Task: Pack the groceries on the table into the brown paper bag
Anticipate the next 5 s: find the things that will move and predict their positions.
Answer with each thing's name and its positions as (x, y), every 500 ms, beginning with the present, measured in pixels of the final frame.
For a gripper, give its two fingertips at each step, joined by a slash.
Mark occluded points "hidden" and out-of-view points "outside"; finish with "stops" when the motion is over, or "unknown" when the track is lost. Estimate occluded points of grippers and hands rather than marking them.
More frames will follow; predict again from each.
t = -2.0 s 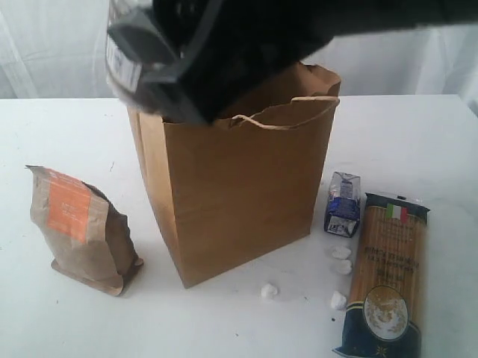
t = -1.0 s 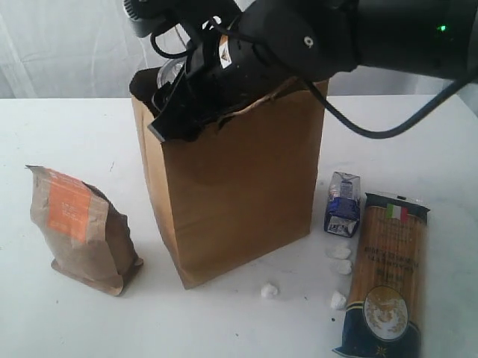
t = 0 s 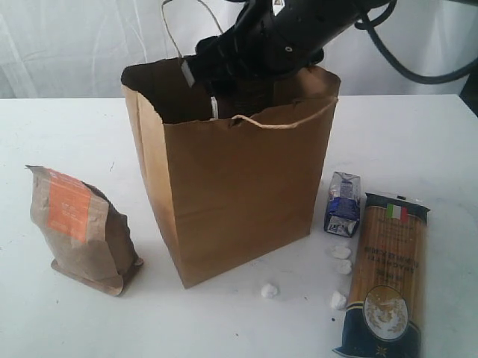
clear can with silver lid: (239, 112) (239, 127) (238, 118) (240, 125) hidden hidden hidden hidden hidden hidden hidden
robot's right gripper: (210, 87)/(265, 66) (206, 104)/(259, 85) (209, 97)/(263, 79) (204, 101)/(274, 77) (201, 98)/(275, 72) (195, 76)/(270, 50) outside outside (382, 309)/(460, 276) (356, 264)/(435, 268) (370, 267)/(448, 284)

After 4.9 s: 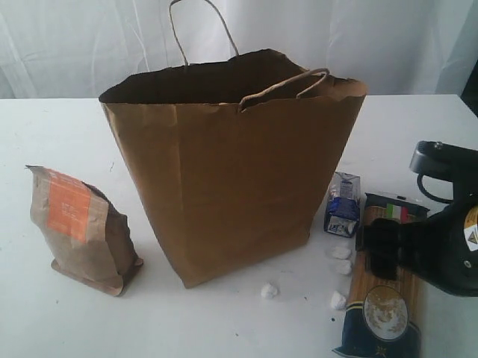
robot's right gripper: (370, 264)/(448, 280) (388, 247)/(395, 248) (379, 257)/(379, 257) (399, 301)/(399, 301) (447, 297)/(447, 297) (476, 287)/(476, 287) (469, 278)/(469, 278) (470, 266)/(470, 266) stops

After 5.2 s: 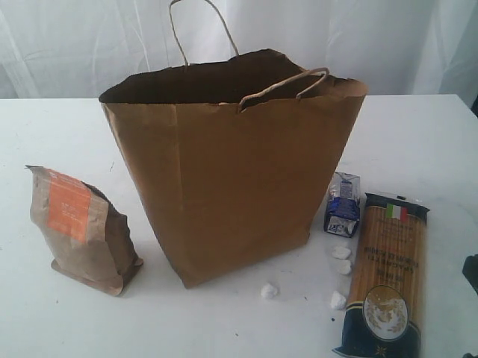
brown pouch with orange label: (83, 230) (83, 230) (83, 230) (83, 230) (83, 230) (69, 228) (36, 221) (73, 163) (158, 71) (214, 22) (225, 37)
robot's left gripper: outside (31, 122)/(40, 136) (31, 104)/(41, 132) (55, 82)/(72, 138) (69, 99)/(77, 150) (98, 124)/(103, 162) (66, 157)/(67, 160) outside outside outside outside

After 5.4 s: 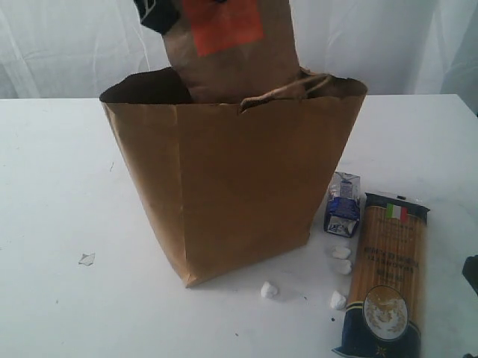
brown pouch with orange label: (235, 49) (254, 71) (274, 92) (294, 113) stops
robot's left gripper: outside outside outside/(259, 22) outside outside outside outside outside outside outside outside

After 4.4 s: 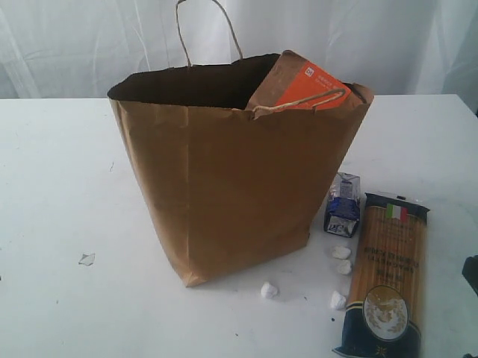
robot's right gripper: (469, 267)/(469, 267) (469, 267)/(469, 267) (469, 267)/(469, 267) (469, 267)/(469, 267) (469, 267)/(469, 267) (469, 267)/(469, 267) (469, 267)/(469, 267) outside outside (391, 263)/(409, 248) (330, 255)/(361, 238)

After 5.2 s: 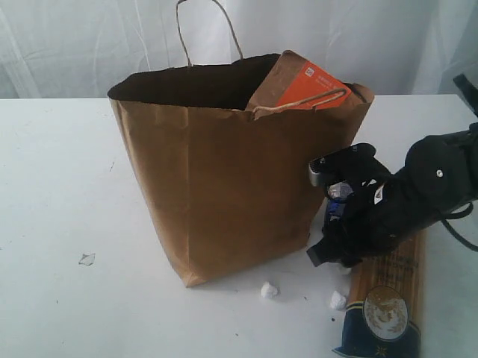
white marshmallow: hidden hidden hidden hidden (361, 245) (367, 178) (293, 26) hidden hidden hidden hidden
robot's right gripper: (326, 257)/(355, 241) (324, 259)/(353, 245) (327, 261)/(345, 251) (335, 249)/(337, 248) (351, 242)/(353, 241) (387, 229)/(389, 228) (291, 41)/(293, 39) (239, 100)/(241, 99) (221, 101)/(248, 86) outside (445, 133)/outside

